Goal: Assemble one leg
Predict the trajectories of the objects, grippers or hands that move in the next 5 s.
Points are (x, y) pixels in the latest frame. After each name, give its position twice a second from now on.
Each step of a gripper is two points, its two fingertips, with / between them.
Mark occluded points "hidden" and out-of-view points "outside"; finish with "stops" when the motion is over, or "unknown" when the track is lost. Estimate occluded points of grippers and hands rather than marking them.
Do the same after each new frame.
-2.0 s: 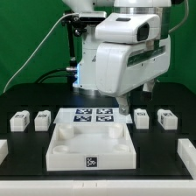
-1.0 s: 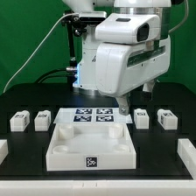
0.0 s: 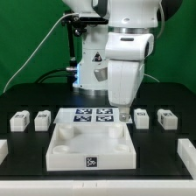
white square tabletop: (91, 147) (91, 147) (91, 147) (91, 147) (93, 147) (95, 146) (97, 146) (99, 149) (112, 158) (139, 162) (140, 162)
gripper: (125, 119)/(130, 108) (122, 117)/(118, 106) (116, 116)/(112, 106) (95, 121)/(90, 110) (96, 134)/(92, 121) (95, 132)/(93, 124) (94, 129)/(94, 127) (95, 129)/(95, 128) (108, 140)/(108, 138) (136, 145)/(136, 143) (137, 145)/(137, 143)

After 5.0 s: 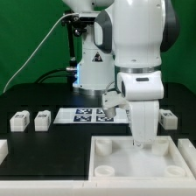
gripper: (137, 145)/(137, 143) (139, 151)/(134, 137) (138, 143)/(134, 129) (133, 121)/(132, 110) (129, 121)/(137, 111) (146, 117)/(171, 112) (164, 115)/(191, 111) (158, 114)/(185, 111) (162, 118)/(189, 117) (164, 121)/(191, 120) (162, 124)/(188, 123)

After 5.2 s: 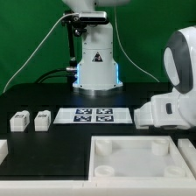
white table leg with tags: (168, 119) (168, 119) (169, 119) (172, 111) (177, 98) (158, 94) (138, 92) (136, 98) (137, 104) (129, 109) (146, 114)
gripper: (161, 124)/(186, 122) (162, 123)/(182, 122) (167, 123)/(178, 122) (168, 104)/(179, 103) (171, 98)/(183, 97) (157, 95)/(169, 94) (126, 88)/(139, 87) (130, 91)/(143, 89) (130, 96)/(145, 94) (117, 100)/(133, 99) (136, 106)/(152, 103)

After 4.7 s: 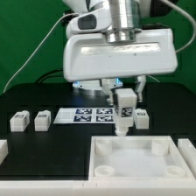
white table leg with tags: (125, 111) (160, 115) (168, 122) (175, 128) (179, 133) (181, 141) (179, 145) (177, 153) (178, 153) (173, 152) (173, 152)
gripper: (116, 104)/(132, 102) (147, 107)/(165, 105) (148, 109)/(165, 107) (165, 118)/(183, 114) (167, 124)/(186, 120) (173, 132)/(191, 129) (170, 136)/(188, 133) (167, 145)/(185, 142) (169, 145)/(186, 142) (159, 145)/outside (157, 138)/outside

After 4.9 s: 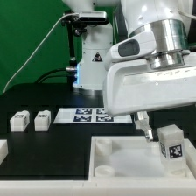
gripper: (157, 141)/outside (159, 134)/outside (154, 131)/(193, 120) (154, 132)/(193, 120) (150, 145)/(189, 135) (161, 144)/(182, 139) (162, 144)/(180, 140) (166, 142)/(185, 143) (174, 140)/(186, 147) (168, 137)/(193, 150) (157, 141)/outside

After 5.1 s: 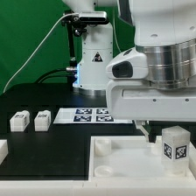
gripper: (156, 142)/outside (154, 147)/(190, 136) (163, 144)/(181, 139) (164, 144)/(180, 139) (166, 142)/(186, 143) (170, 141)/(186, 147) (165, 139)/(193, 149) (158, 140)/outside (160, 146)/outside (163, 147)/(191, 136) (168, 145)/(184, 139)

